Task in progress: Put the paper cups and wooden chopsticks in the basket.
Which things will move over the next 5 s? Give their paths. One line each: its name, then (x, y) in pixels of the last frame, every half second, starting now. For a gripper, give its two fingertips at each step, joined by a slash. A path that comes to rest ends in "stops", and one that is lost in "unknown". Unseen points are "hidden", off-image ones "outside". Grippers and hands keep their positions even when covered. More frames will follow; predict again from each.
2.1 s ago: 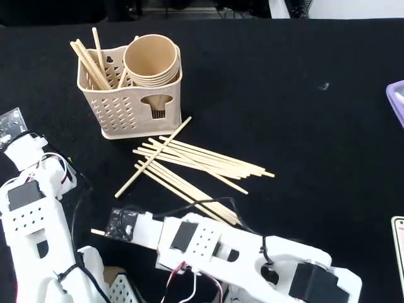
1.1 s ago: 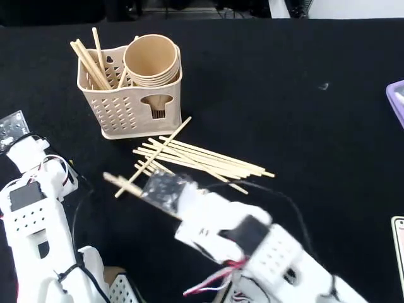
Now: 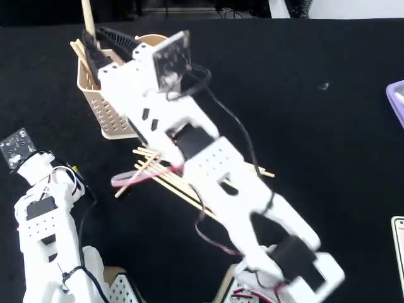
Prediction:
wooden chopstick: (92, 37) (99, 39) (114, 63) (116, 70) (117, 76) stops
wooden chopstick: (93, 42) (100, 45) (116, 67) (118, 72) (120, 77) stops
wooden chopstick: (184, 197) (184, 197) (184, 197) (184, 197) (184, 197) (184, 197) (185, 201) (186, 205) (187, 209) (180, 200) (145, 164)
wooden chopstick: (187, 193) (187, 193) (187, 193) (187, 193) (187, 193) (187, 193) (185, 194) (184, 195) (186, 202) (177, 194) (139, 155)
wooden chopstick: (153, 157) (153, 157) (153, 157) (153, 157) (153, 157) (152, 158) (150, 158) (150, 158) (150, 158) (152, 146) (148, 152)
right gripper: (85, 30)/(96, 27) (92, 35)/(101, 32) (99, 48)/(117, 39) (144, 106)/(160, 96) (189, 165)/(203, 153) (206, 187)/(218, 174) (198, 200)/(210, 185) (192, 210)/(204, 195) (194, 214)/(201, 204) (190, 206)/(194, 200) (158, 173)/(162, 166)

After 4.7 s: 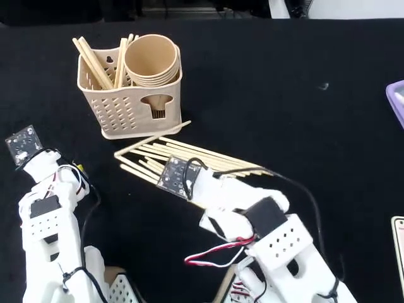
wooden chopstick: (175, 193) (124, 145) (103, 54) (83, 48) (97, 47) (94, 47) (91, 47) (88, 46) (86, 45) (92, 63) (100, 87)
wooden chopstick: (169, 186) (119, 134) (104, 45) (83, 42) (98, 42) (95, 42) (92, 42) (89, 41) (87, 40) (97, 54) (111, 74)
wooden chopstick: (153, 138) (145, 161) stops
right gripper: (186, 199)/(190, 194) (139, 155)/(144, 147) (108, 86)/(119, 78) (83, 68)/(93, 60) (95, 59)/(104, 52) (93, 57)/(102, 49) (90, 54)/(99, 47) (88, 53)/(96, 46) (86, 52)/(94, 45) (87, 52)/(97, 44) (90, 47)/(101, 36)

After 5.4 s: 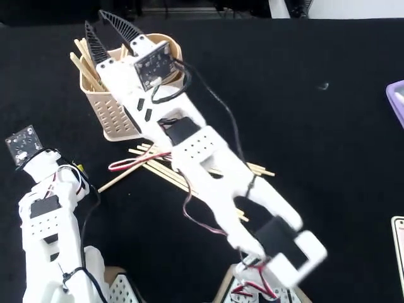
wooden chopstick: (191, 192) (191, 192) (191, 192) (184, 199) (181, 213) stops
wooden chopstick: (193, 188) (193, 188) hidden hidden (186, 205) (185, 206) stops
right gripper: (86, 21)/(100, 11) (145, 110)/(160, 100) (181, 205)/(192, 190) (179, 198)/(189, 184) (182, 213)/(193, 198) (182, 210)/(192, 195) (179, 204)/(188, 189) (170, 201)/(179, 186) (166, 200)/(175, 186) (162, 199)/(170, 184) (157, 197)/(163, 185)

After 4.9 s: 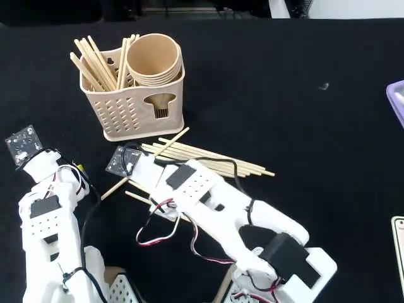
wooden chopstick: (181, 216) (181, 216) (181, 216) (181, 216) (181, 216) (181, 216) (181, 216) (181, 216) hidden (178, 222) (168, 187)
wooden chopstick: (182, 206) (182, 206) (183, 200) (165, 163) (111, 71) (93, 34) (99, 51) (102, 79) (103, 85) stops
left gripper: (61, 177)/(69, 173) (61, 177)/(69, 173) (61, 177)/(69, 173) (61, 177)/(69, 173) (61, 177)/(69, 173) (61, 177)/(69, 173) (61, 177)/(69, 173) (61, 177)/(69, 173) (61, 177)/(69, 173) (61, 177)/(69, 173) (51, 181)/(58, 176)
right gripper: (157, 198)/(164, 185) (154, 193)/(158, 186) (156, 188)/(160, 181) (141, 151)/(146, 145) (94, 60)/(105, 52) (79, 21)/(92, 13) (111, 71)/(123, 63) (156, 157)/(168, 146) (165, 209)/(173, 195) (164, 217)/(168, 209) (159, 186)/(161, 181)

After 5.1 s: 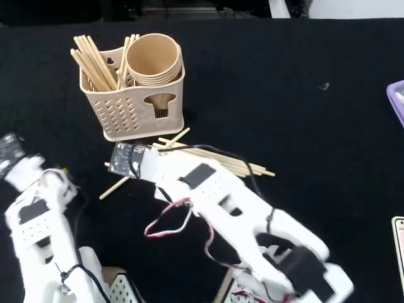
wooden chopstick: (165, 178) (153, 180) hidden (154, 190) (158, 190) (165, 193) (160, 207) (161, 217) (160, 209) (159, 212) (159, 213)
wooden chopstick: (145, 163) (145, 163) (146, 169) (151, 183) (161, 188) (170, 191) (178, 211) (178, 211) (178, 208) hidden (164, 209)
left gripper: (48, 182)/(56, 177) (19, 201)/(25, 196) (18, 200)/(24, 195) (17, 201)/(23, 195) (17, 201)/(24, 195) (21, 197)/(27, 191) stops
right gripper: (158, 179)/(160, 174) (143, 182)/(144, 176) (135, 191)/(137, 179) (138, 192)/(139, 186) (142, 193)/(142, 187) (164, 195)/(166, 190) (157, 211)/(158, 204) (158, 220)/(160, 205) (157, 211)/(158, 205) (155, 188)/(157, 182) (149, 207)/(151, 198)

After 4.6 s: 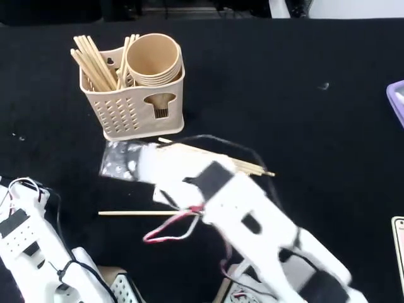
wooden chopstick: hidden (164, 209) (165, 209) hidden hidden hidden (171, 181) (169, 180) (164, 178) (159, 177) (125, 118)
wooden chopstick: hidden (181, 169) (181, 169) (181, 169) (181, 169) (181, 169) (181, 169) hidden hidden (165, 175) (132, 120)
right gripper: (155, 183)/(157, 177) (148, 213)/(150, 203) (143, 212)/(145, 201) (140, 211)/(142, 199) (138, 206)/(140, 195) (139, 205)/(141, 192) (143, 195)/(147, 180) (148, 176)/(153, 162) (148, 175)/(151, 165) (147, 175)/(150, 168) (121, 122)/(128, 115)

